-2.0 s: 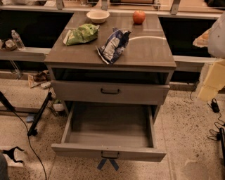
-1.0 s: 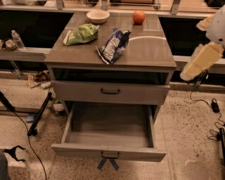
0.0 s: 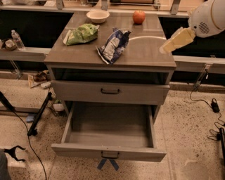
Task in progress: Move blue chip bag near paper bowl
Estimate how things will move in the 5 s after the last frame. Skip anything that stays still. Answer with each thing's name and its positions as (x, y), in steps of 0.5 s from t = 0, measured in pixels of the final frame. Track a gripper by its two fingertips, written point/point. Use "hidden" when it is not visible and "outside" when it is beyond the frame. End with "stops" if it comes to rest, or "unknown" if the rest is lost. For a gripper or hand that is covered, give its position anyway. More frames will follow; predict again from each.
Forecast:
blue chip bag: (114, 46) (114, 46) (114, 46) (114, 46) (113, 46) (112, 45) (109, 43) (117, 32) (120, 24) (117, 17) (108, 14)
robot gripper: (161, 51)/(188, 13) (149, 49)/(177, 19) (132, 46)/(161, 27) (115, 44)/(138, 32) (107, 45)/(127, 33) (103, 44)/(119, 34) (104, 42)/(112, 36) (113, 31)/(118, 28) (116, 22)/(121, 20) (112, 16)/(118, 13) (104, 12)/(109, 10)

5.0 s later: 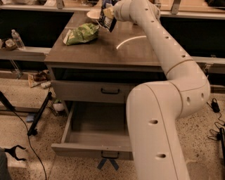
blue chip bag: (108, 14) (104, 16) (102, 18) (108, 17) (115, 17) (117, 17) (114, 17) (110, 18) (109, 18) stops
robot gripper: (104, 12)/(109, 10) (99, 14)/(105, 11) (97, 15)/(102, 13) (91, 21)/(108, 6) (94, 24)/(115, 5) (95, 24)/(117, 5) (88, 22)/(110, 4) (83, 22)/(104, 3) (82, 21)/(102, 3) (81, 21)/(100, 2) (77, 19)/(98, 2)

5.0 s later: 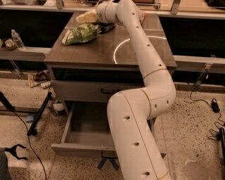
blue chip bag: (108, 19) (109, 20) (113, 22) (116, 24) (117, 25) stops
robot gripper: (77, 19)/(98, 2) (82, 19)/(104, 2) (100, 21)/(123, 2) (123, 23)/(147, 4) (139, 24)/(158, 6) (135, 23)/(144, 15) (129, 19)/(134, 15) (120, 11)/(125, 8) (111, 25)/(115, 23) (110, 30)/(115, 28) (109, 29)/(114, 27)

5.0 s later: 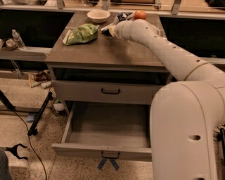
blue chip bag: (118, 24) (116, 23) (116, 22) (115, 22) (117, 22) (118, 22) (118, 22) (118, 22) (117, 22) (115, 21) (115, 20)
robot gripper: (109, 29)/(114, 27) (107, 25)/(112, 23) (102, 23)/(107, 21) (97, 23)/(102, 21) (103, 21)/(108, 19) (113, 22)/(117, 20) (119, 26)/(124, 24) (120, 28)/(125, 26) (117, 25)/(122, 23) (111, 24)/(116, 22) (108, 23)/(113, 21)

